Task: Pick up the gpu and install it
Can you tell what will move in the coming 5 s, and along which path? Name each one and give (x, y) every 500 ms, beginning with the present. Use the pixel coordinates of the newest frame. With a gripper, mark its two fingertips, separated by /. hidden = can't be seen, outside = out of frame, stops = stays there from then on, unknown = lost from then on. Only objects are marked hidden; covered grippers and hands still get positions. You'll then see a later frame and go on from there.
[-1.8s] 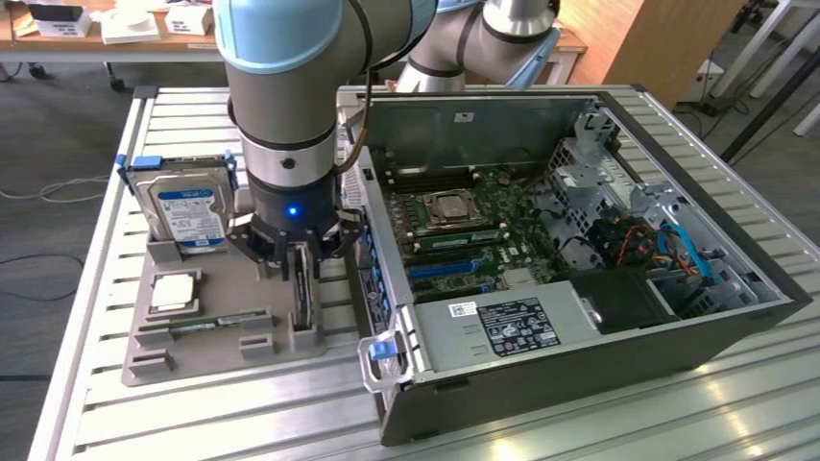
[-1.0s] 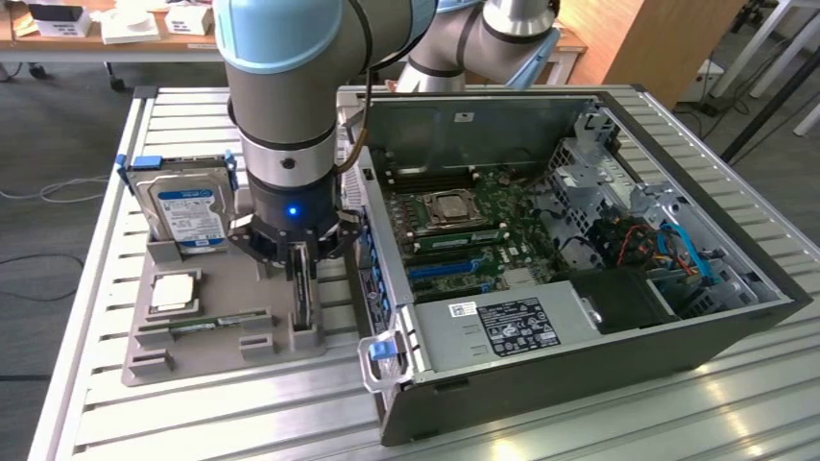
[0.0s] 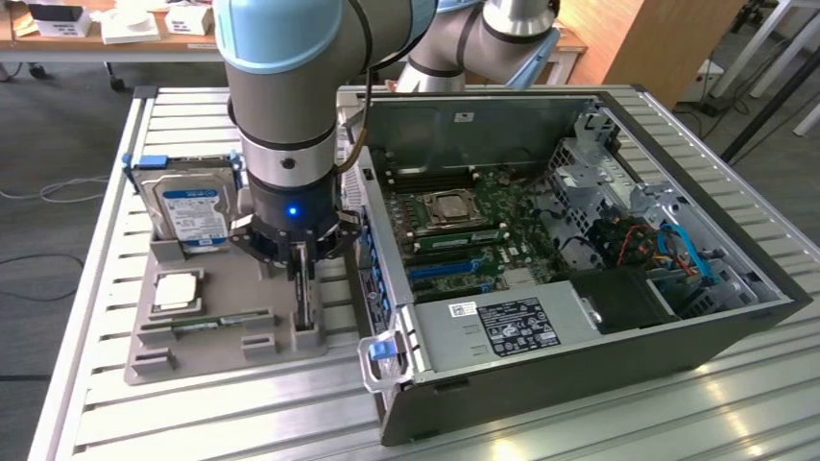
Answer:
graphics card: (304, 284) (304, 284) (304, 283) (304, 283) (303, 277) (302, 271) (301, 266) (300, 264) stops
gripper: (310, 274)/(294, 275) (310, 274)/(294, 275) (310, 274)/(294, 275) (310, 273)/(294, 275) (309, 270)/(294, 271) (309, 263)/(293, 264) (308, 255)/(292, 255) stops

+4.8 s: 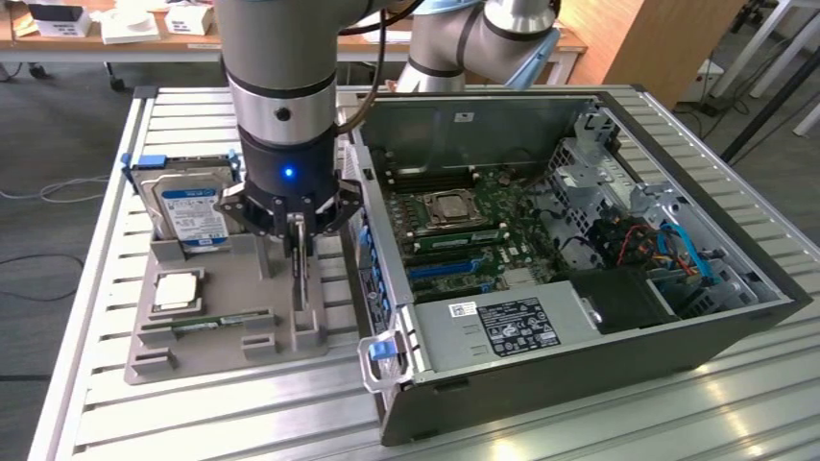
graphics card: (300, 262) (299, 253) (297, 244) (296, 234) (295, 223) (295, 213) (296, 207) (296, 201) (297, 196) (298, 188) (299, 182)
gripper: (307, 251)/(291, 252) (307, 244)/(291, 245) (306, 235)/(290, 236) (305, 224)/(288, 225) (304, 212)/(287, 213) (304, 204)/(286, 204) (304, 198)/(286, 198) (305, 193)/(287, 194) (306, 188)/(288, 189) (308, 181)/(289, 182) (309, 175)/(291, 175)

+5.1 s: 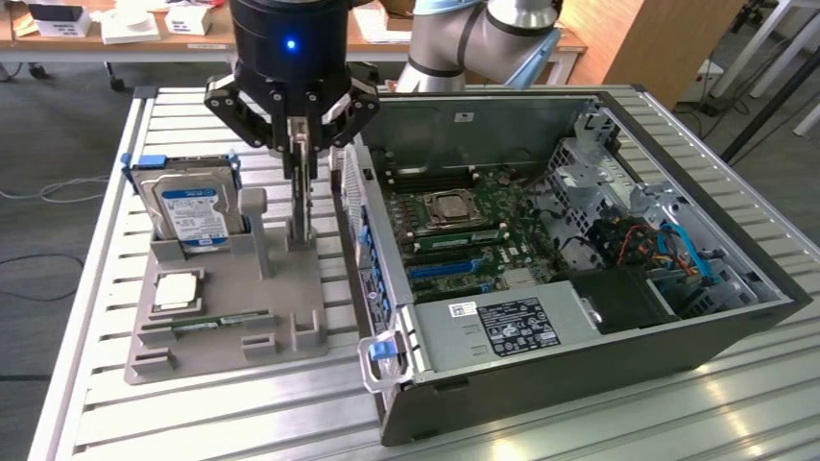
graphics card: (300, 181) (303, 173) (305, 165) (307, 155) (308, 144) (318, 139) (333, 138) (348, 137) (363, 136) (383, 136) (406, 136)
gripper: (310, 174)/(291, 174) (312, 168)/(293, 168) (315, 161)/(296, 161) (316, 153)/(297, 153) (317, 142)/(298, 142) (318, 135)/(298, 135) (325, 135)/(306, 134) (343, 134)/(324, 133) (365, 133)/(346, 132) (388, 131)/(370, 131) (411, 130)/(394, 130)

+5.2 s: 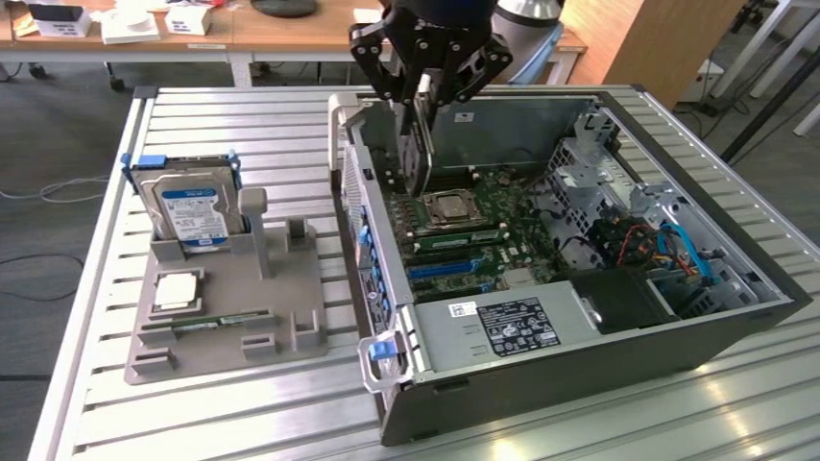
graphics card: (415, 136) (438, 134) (460, 132) (483, 131) (506, 129) (518, 129) stops
gripper: (420, 129)/(403, 129) (442, 128)/(425, 128) (463, 127)/(446, 127) (484, 126)/(468, 126) (507, 125)/(491, 125) (525, 124)/(509, 124) stops

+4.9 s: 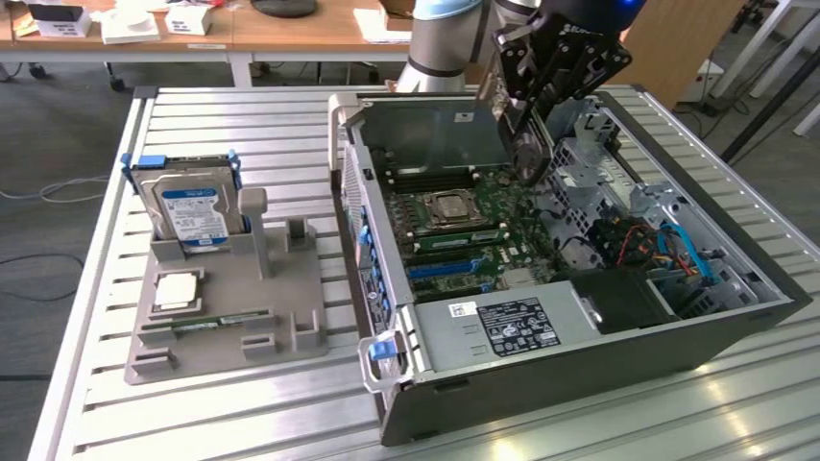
graphics card: (521, 129) (521, 129) (520, 129) (519, 129) (518, 127) (514, 126) (511, 125) (507, 125) (504, 125) stops

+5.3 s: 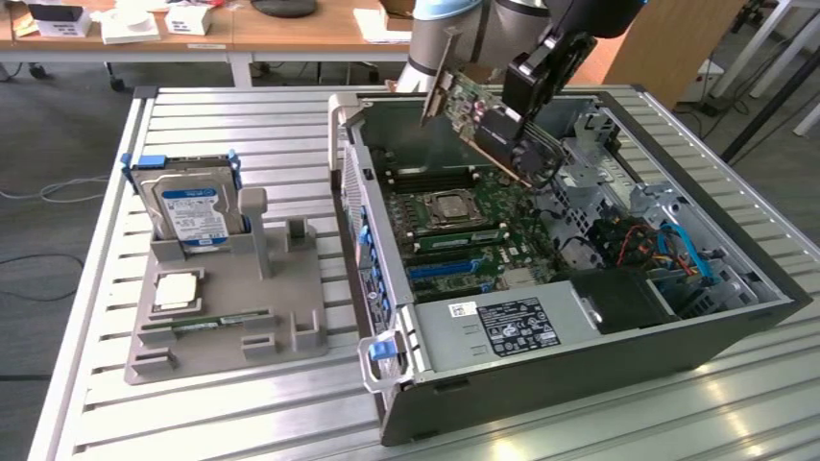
gripper: (514, 128)/(505, 134) (512, 130)/(505, 136) (511, 131)/(505, 139) (510, 132)/(505, 139) (512, 131)/(506, 139) (515, 132)/(510, 140) (518, 132)/(515, 142) (523, 133)/(520, 143) stops

